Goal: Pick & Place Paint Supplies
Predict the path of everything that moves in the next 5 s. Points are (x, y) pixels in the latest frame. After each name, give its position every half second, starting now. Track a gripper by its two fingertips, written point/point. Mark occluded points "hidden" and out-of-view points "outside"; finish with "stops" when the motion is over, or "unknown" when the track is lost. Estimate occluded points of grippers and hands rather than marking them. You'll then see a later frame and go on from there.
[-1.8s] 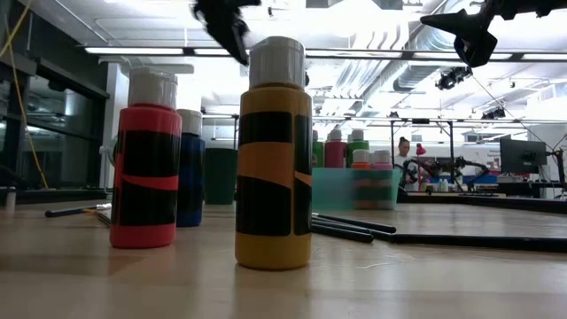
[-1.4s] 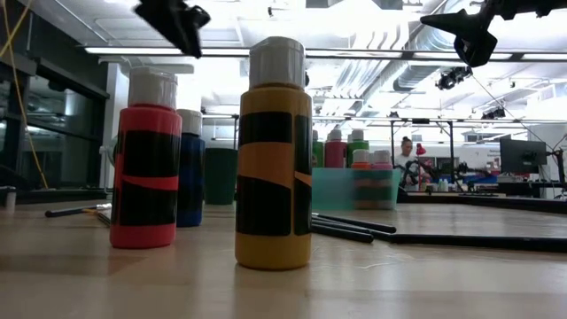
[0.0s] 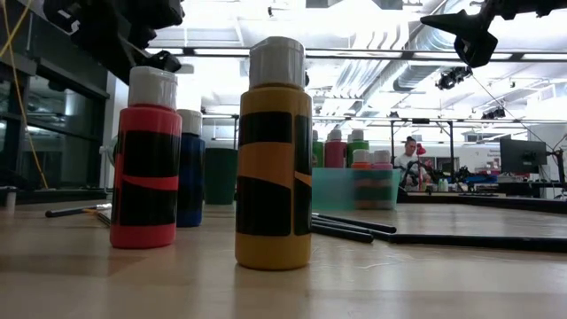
large white paint bottle: hidden hidden hidden (214, 81) (252, 97) (315, 123) (337, 145) (352, 161) (356, 163) (360, 163) (363, 166)
robot's left gripper: (171, 103)/(141, 86) (170, 100)/(151, 88) (171, 95)/(160, 88) (199, 58)/(191, 50) (260, 44)/(259, 40) (318, 86)/(319, 84) (347, 120)/(351, 120) (354, 126)/(358, 125) (360, 127)/(364, 126) (366, 123)/(370, 121) (367, 130)/(372, 129)

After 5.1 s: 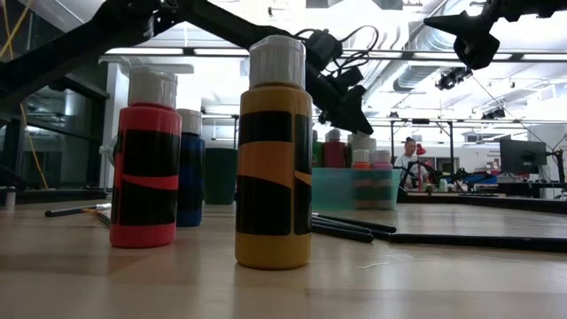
robot's left gripper: (366, 131)/(372, 129) (361, 125)/(367, 125) (316, 91)/(312, 86) (257, 27)/(243, 18) (134, 41)/(114, 22) outside outside outside outside outside outside

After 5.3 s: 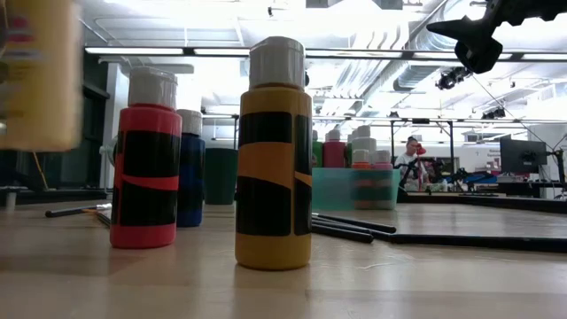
large yellow paint bottle: (37, 46) (195, 80) hidden (316, 135) (326, 157) (330, 162) (338, 165) stops
robot's left gripper: outside (200, 42)/(194, 34) (280, 75)/(277, 73) (310, 109)/(306, 109) (323, 123)/(320, 124) (329, 129)/(326, 130) (338, 125)/(336, 126) (340, 117)/(338, 121) (299, 57)/(293, 53) (214, 46)/(201, 34) outside
robot's right gripper: outside/(428, 25) outside/(429, 23) outside/(428, 19) outside/(422, 26) outside/(421, 29) outside/(420, 30) outside/(421, 29) outside/(421, 29) outside/(420, 29) (430, 13)/(423, 48) (429, 17)/(423, 51)

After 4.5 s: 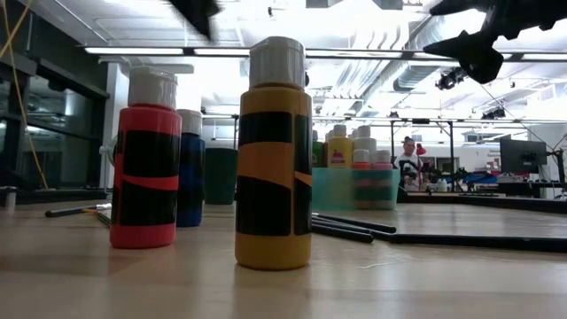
small dark red paint bottle: hidden hidden hidden hidden hidden hidden hidden hidden hidden (333, 154) (340, 172)
robot's left gripper: (214, 46)/(201, 34) outside outside outside outside outside (24, 45)/outside (200, 67)/(197, 63) (282, 90)/(282, 89) (326, 124)/(327, 124) (340, 152)/(341, 153)
robot's right gripper: (430, 13)/(423, 48) (429, 17)/(423, 51) (423, 34)/(419, 67) (417, 50)/(417, 82) (419, 49)/(418, 82) (420, 48)/(419, 82) (421, 47)/(420, 81) (417, 50)/(418, 83) (409, 57)/(413, 85) stops

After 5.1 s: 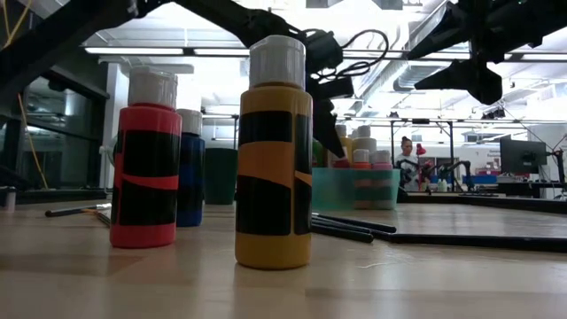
small dark red paint bottle: (341, 176) (345, 178) (349, 180) stops
robot's left gripper: (342, 152)/(343, 154) (346, 150)/(347, 151) (351, 147)/(352, 147) (351, 146)/(353, 147) (346, 142)/(347, 143) (270, 101)/(259, 96) (182, 95)/(152, 85) (185, 113)/(148, 104) (216, 119)/(166, 110) (218, 125)/(166, 114) (205, 133)/(176, 127)

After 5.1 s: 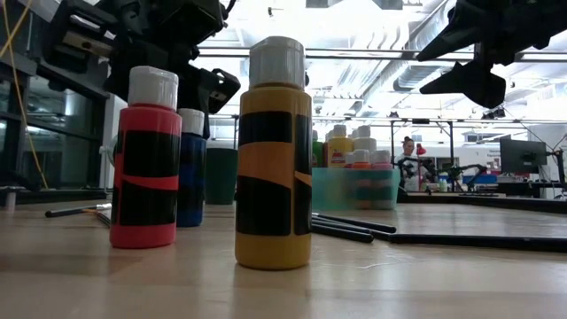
small blue paint bottle: (186, 168) (222, 119) (286, 123) (329, 149) (343, 175) (344, 179) (339, 180) stops
robot's left gripper: (203, 132)/(180, 127) (238, 91)/(225, 86) (296, 90)/(297, 89) (333, 130)/(336, 130) (347, 151)/(350, 151) (349, 159)/(353, 159) (341, 159)/(347, 161) (308, 109)/(306, 106) (246, 81)/(226, 75) (158, 80)/(84, 61) (184, 86)/(98, 70)
robot's right gripper: (416, 61)/(419, 91) (416, 61)/(419, 91) (416, 61)/(419, 91) (417, 62)/(420, 92) (416, 61)/(419, 91) (416, 60)/(420, 91) (416, 61)/(420, 91) (416, 61)/(420, 91) (417, 62)/(420, 92) (422, 72)/(426, 101) (423, 71)/(427, 100)

